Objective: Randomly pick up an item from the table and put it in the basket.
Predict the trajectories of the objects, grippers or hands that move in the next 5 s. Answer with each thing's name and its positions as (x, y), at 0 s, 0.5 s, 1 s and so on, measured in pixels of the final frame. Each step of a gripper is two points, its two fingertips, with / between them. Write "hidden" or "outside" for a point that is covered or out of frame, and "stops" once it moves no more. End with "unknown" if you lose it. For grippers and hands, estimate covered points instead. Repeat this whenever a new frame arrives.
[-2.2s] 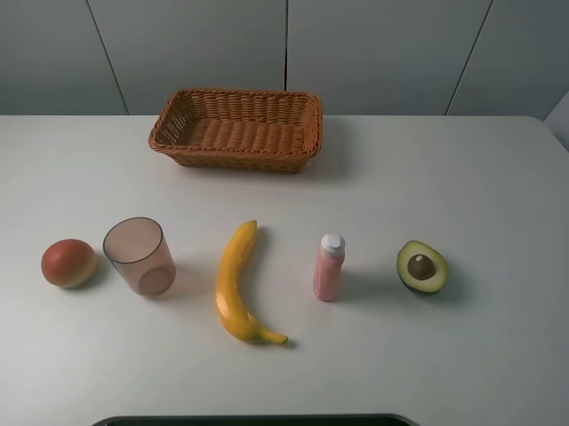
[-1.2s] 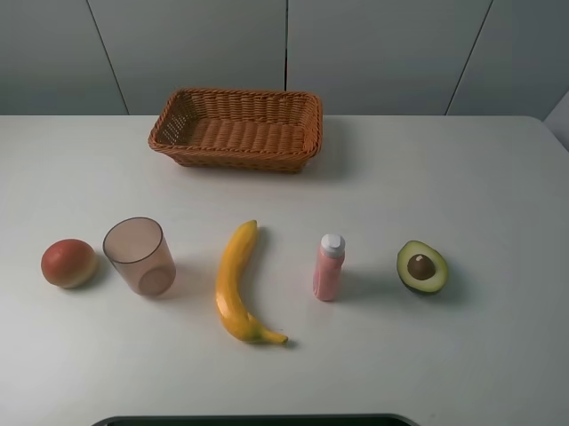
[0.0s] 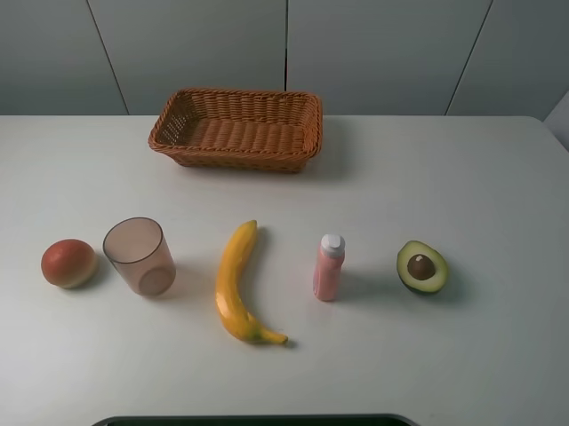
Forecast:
avocado half with brown pit: (422, 267) (422, 267) (422, 267) (422, 267) (421, 269) (416, 275) (417, 272) (399, 213) (366, 103) (324, 45) (266, 117)
black robot gripper: outside outside (457, 174)/(469, 179) (407, 254)/(430, 250) (386, 284)/(437, 272) (385, 289)/(437, 276) (391, 287)/(431, 275) (377, 227)/(410, 217) (344, 114)/(376, 106) (303, 54)/(334, 47) (249, 123)/(275, 117)

